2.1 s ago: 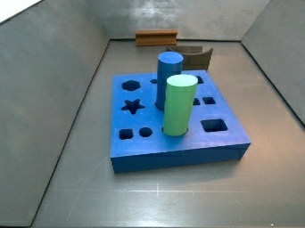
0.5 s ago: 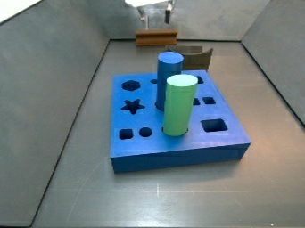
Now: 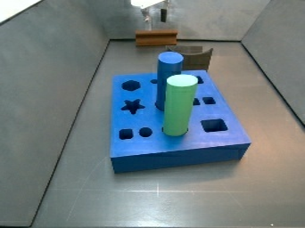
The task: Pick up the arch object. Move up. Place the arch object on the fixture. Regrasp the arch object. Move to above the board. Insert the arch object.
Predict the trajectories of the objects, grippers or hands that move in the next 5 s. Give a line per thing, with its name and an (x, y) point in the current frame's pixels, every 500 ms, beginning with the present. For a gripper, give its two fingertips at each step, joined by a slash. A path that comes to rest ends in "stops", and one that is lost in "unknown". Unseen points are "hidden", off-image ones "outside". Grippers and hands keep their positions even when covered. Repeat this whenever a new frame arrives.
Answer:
brown arch block: (156, 38) (156, 38) (156, 38) (156, 38) (156, 38) (156, 38) (156, 40) (153, 42) (154, 41) (155, 37) (154, 31)
gripper: (164, 23)/(150, 30) (160, 23)/(148, 30) (158, 31)/(146, 39) (158, 30)/(147, 38) (158, 31)/(147, 39) (157, 38)/(146, 46) (156, 45)/(145, 53) (153, 47)/(148, 51) (155, 46)/(150, 50) (154, 46)/(149, 49) (154, 33)/(149, 37)

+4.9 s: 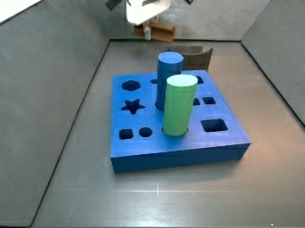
brown arch block: (154, 31) hidden hidden hidden (178, 4) (191, 9) (193, 4) (195, 0) (193, 6) (193, 20) (191, 45)
gripper: (154, 36)/(149, 40) (155, 23)/(149, 27) (155, 5)/(149, 8) outside/(153, 0) (180, 11)/(168, 13) (195, 17)/(181, 18) (200, 12)/(185, 12) (202, 7)/(187, 8) (202, 7)/(187, 7) (199, 33)/(185, 34) (197, 55)/(184, 55)

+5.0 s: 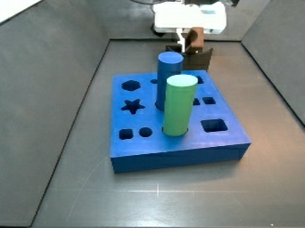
gripper: (197, 55)/(184, 55) (207, 45)/(179, 45) (213, 22)/(181, 21) (223, 2)/outside outside outside outside outside outside stops

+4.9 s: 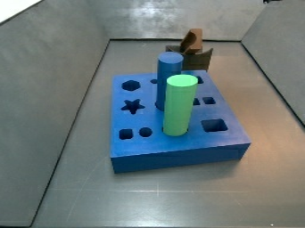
brown arch block: (190, 46) (190, 46) (190, 46) (190, 46) (190, 46) (190, 46) (190, 46) (189, 44) (187, 37) (185, 24) (182, 10)
gripper: outside outside outside outside outside outside (210, 23)/(178, 22) (207, 44)/(177, 44) (199, 39)/(184, 38) (199, 17)/(183, 16) outside

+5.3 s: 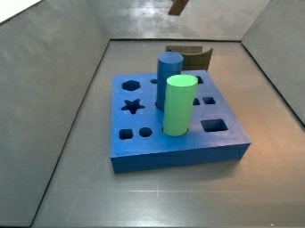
brown arch block: (181, 1) (162, 1) (156, 3) (154, 4) (152, 5) (164, 4) (173, 5) (174, 10) (179, 14) (191, 18) (197, 27)

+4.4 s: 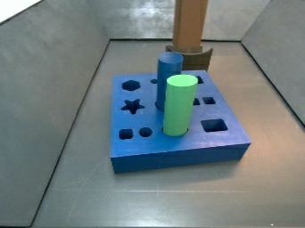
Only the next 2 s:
brown arch block: (190, 16) (196, 25) (202, 34) (193, 43) (198, 44)
gripper: outside outside (213, 16)/(206, 12) (200, 32)/(195, 26) (206, 33)/(201, 28)

